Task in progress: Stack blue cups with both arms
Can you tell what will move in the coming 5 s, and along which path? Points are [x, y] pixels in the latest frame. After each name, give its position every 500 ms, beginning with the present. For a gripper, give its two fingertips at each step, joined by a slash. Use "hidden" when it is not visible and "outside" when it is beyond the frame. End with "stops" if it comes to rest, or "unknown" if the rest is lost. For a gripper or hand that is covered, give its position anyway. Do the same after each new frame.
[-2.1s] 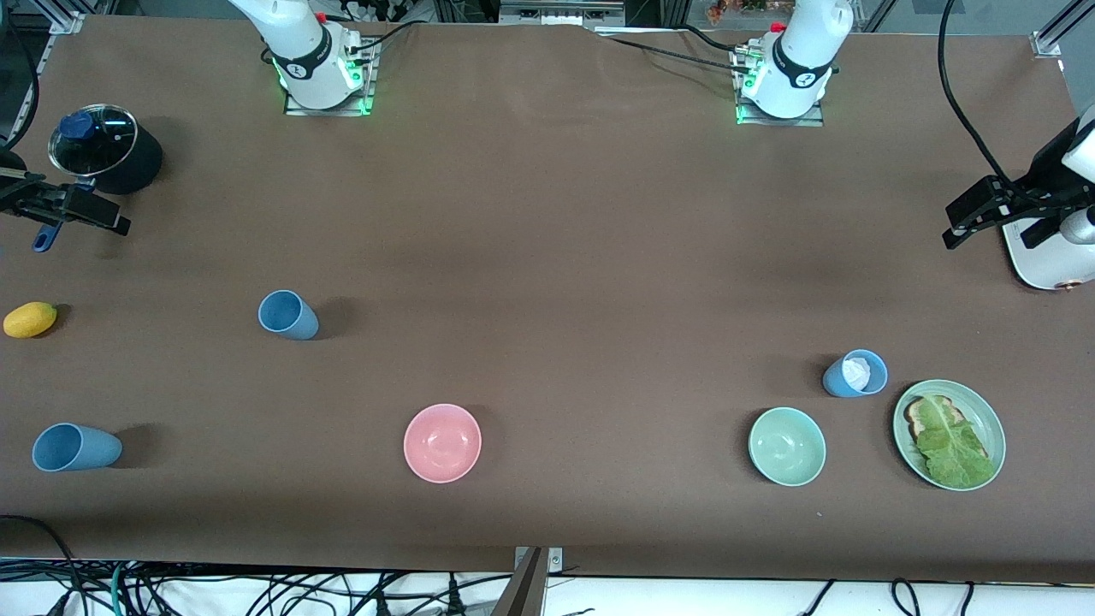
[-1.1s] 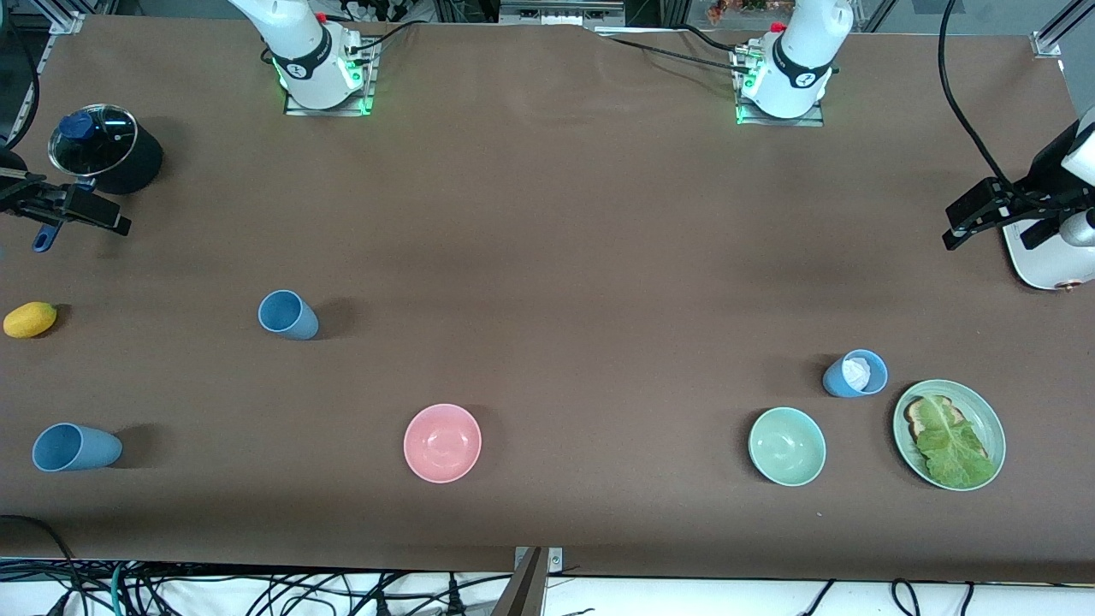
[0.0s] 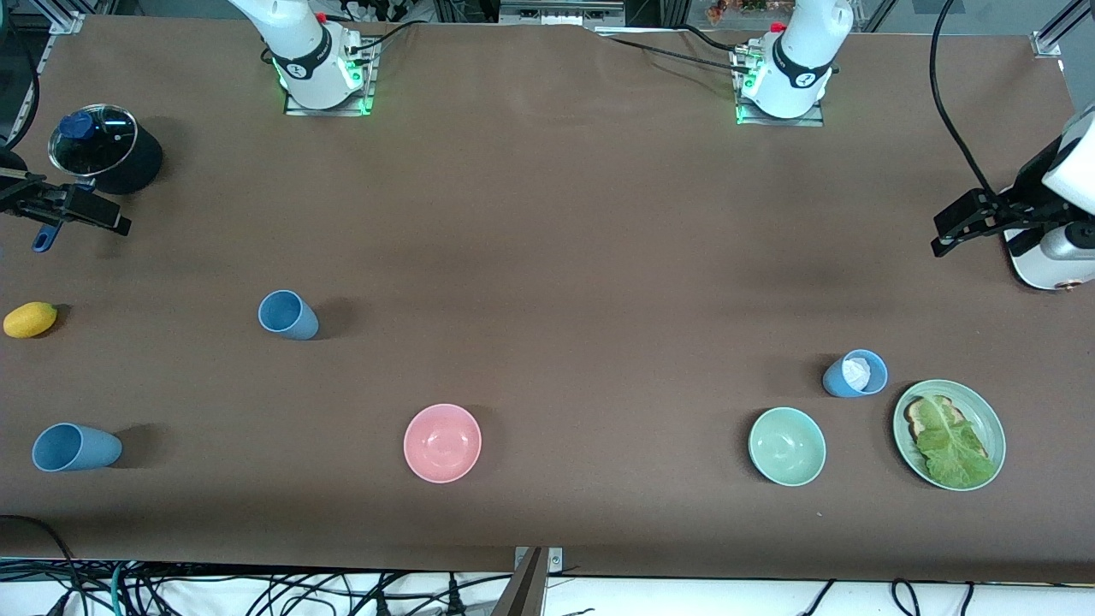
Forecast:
robot's left gripper: [938, 249]/[1009, 249] [923, 263]/[992, 262] [910, 299]/[976, 299] [895, 332]/[957, 333] [893, 359]/[952, 362] [886, 368]/[941, 372] [870, 365]/[921, 371] [860, 363]/[909, 368] [858, 363]/[904, 366] [860, 367]/[901, 368] [866, 369]/[880, 369]

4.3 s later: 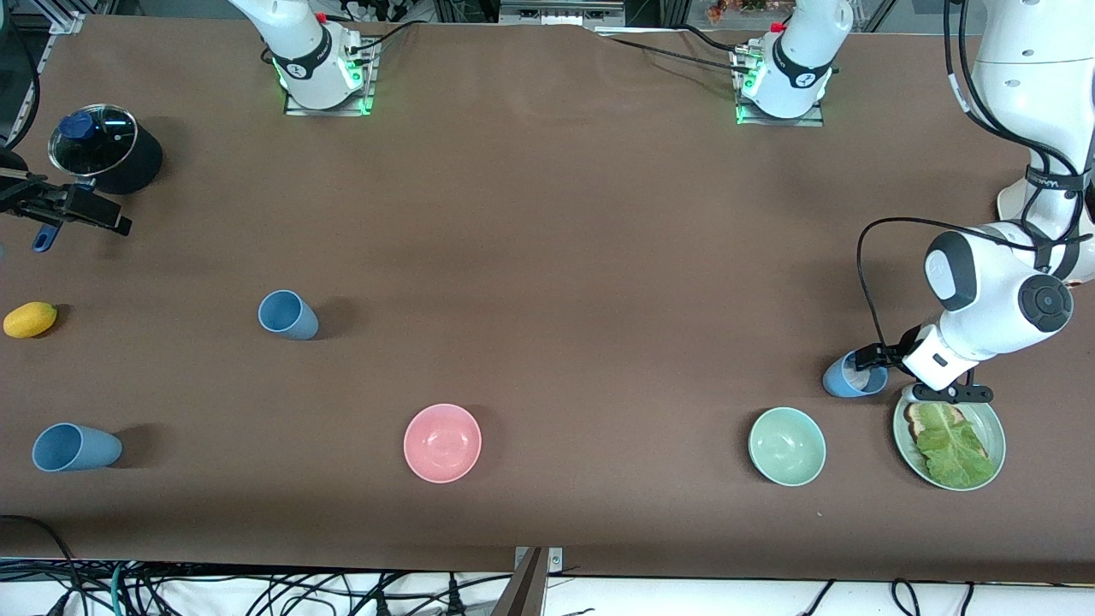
blue cup with white contents: [855, 373] [857, 372] [859, 372] [851, 368] [815, 354] [752, 328] [686, 307] [632, 297] [578, 286] [540, 281] [536, 286]
robot's left gripper: [860, 366]/[905, 368] [864, 368]/[889, 369] [869, 373]/[872, 373] [869, 371]/[872, 371] [832, 358]/[835, 357] [767, 327]/[770, 326] [681, 291]/[684, 290] [609, 266]/[611, 265] [575, 270]/[578, 269] [553, 272]/[556, 271] [551, 280]/[553, 279]

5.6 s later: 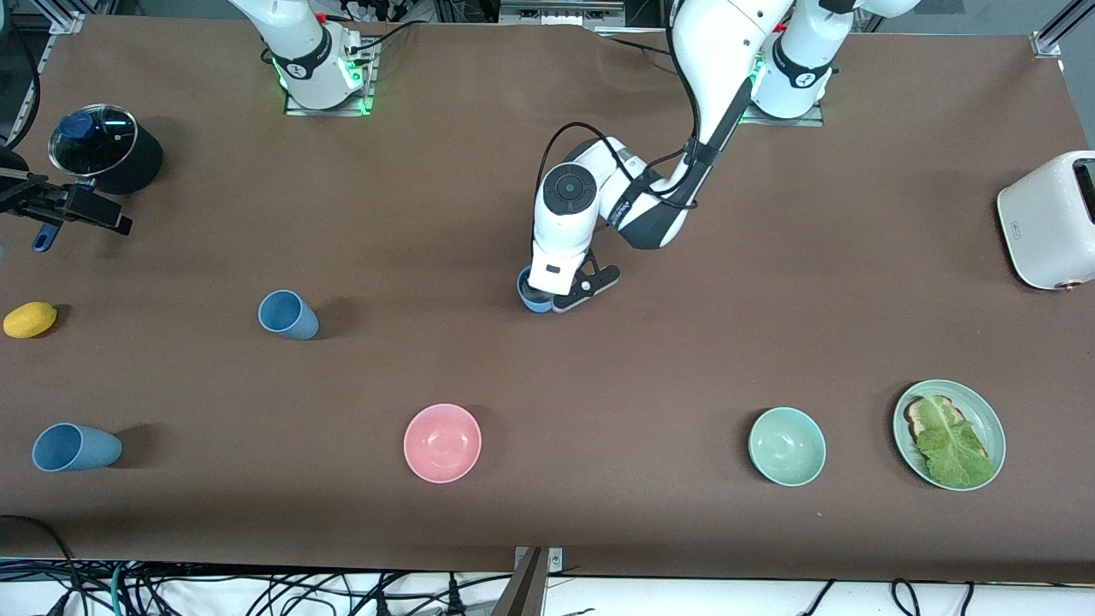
robot's left gripper: [553, 283]/[555, 281] [547, 288]/[559, 281] [535, 295]/[568, 278] [557, 283]/[594, 260] [628, 277]/[677, 253] [736, 284]/[795, 272] [858, 295]/[922, 297] [911, 292]/[978, 298] [926, 273]/[996, 280] [917, 258]/[985, 264] [917, 249]/[984, 254]
robot's right gripper: [63, 219]/[126, 228] [63, 219]/[126, 228] [63, 219]/[127, 228] [91, 239]/[155, 247] [124, 264]/[184, 271] [174, 313]/[227, 318] [206, 313]/[255, 316] [221, 310]/[269, 312] [228, 311]/[274, 313] [250, 313]/[271, 314] [271, 315]/[274, 315]

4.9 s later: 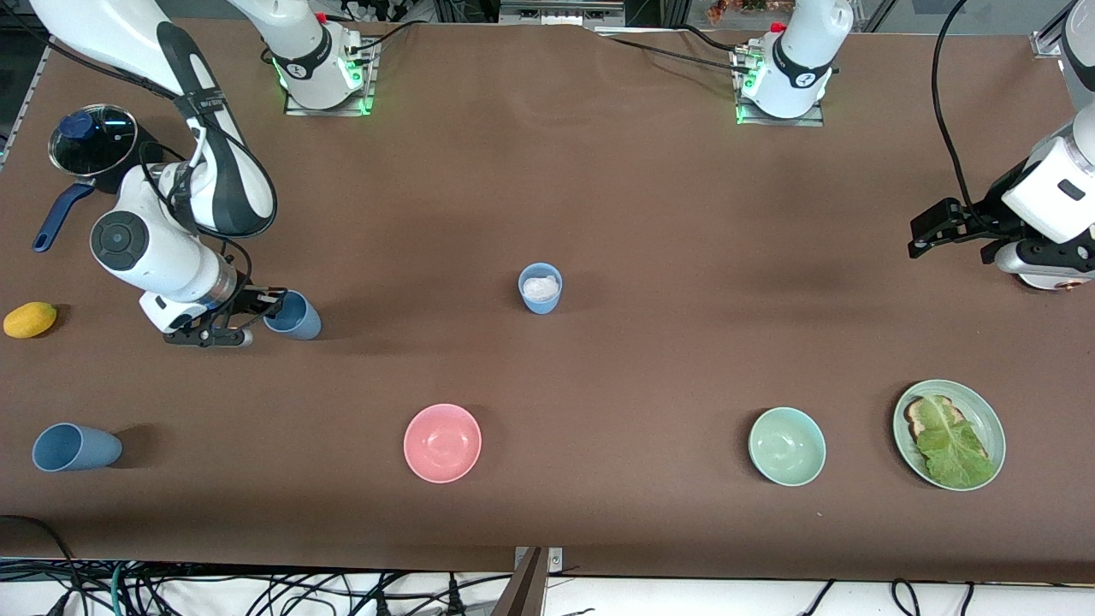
empty blue cup: [291, 313] [334, 305] [391, 292] [471, 274] [517, 268] [535, 268] [540, 272] stops
robot's left gripper: [913, 251]/[981, 256] [933, 250]/[1000, 253] [935, 247]/[1003, 250] [938, 237]/[1005, 240] [938, 237]/[1006, 239] [942, 234]/[1011, 236] [940, 230]/[1010, 233] stops
robot's right gripper: [266, 314]/[269, 314] [285, 311]/[288, 311] [366, 287]/[369, 287] [448, 265]/[450, 266] [494, 257]/[496, 257] [507, 254]/[510, 254] [514, 260]/[516, 261] [517, 265]/[519, 265] [517, 266]/[520, 267] [512, 265]/[526, 270] [487, 263]/[535, 277]

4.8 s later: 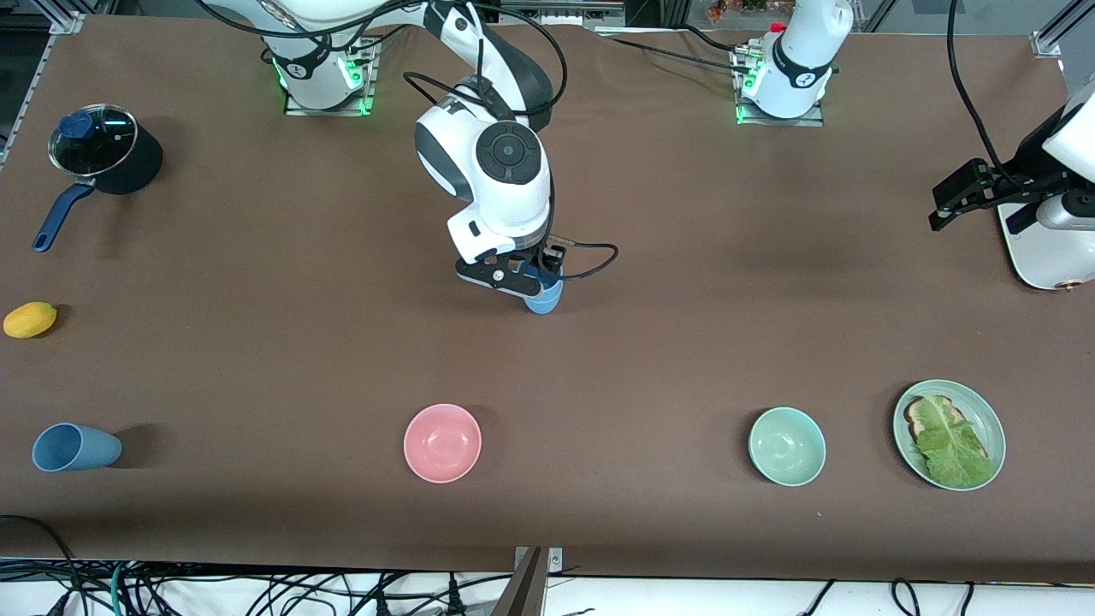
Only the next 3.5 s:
robot's right gripper: [502, 262]/[537, 273] [434, 278]/[489, 290] [314, 309]/[372, 318] [199, 303]/[263, 312] [115, 234]/[181, 239] [84, 191]/[154, 192] [92, 204]/[159, 207] [79, 205]/[144, 211]

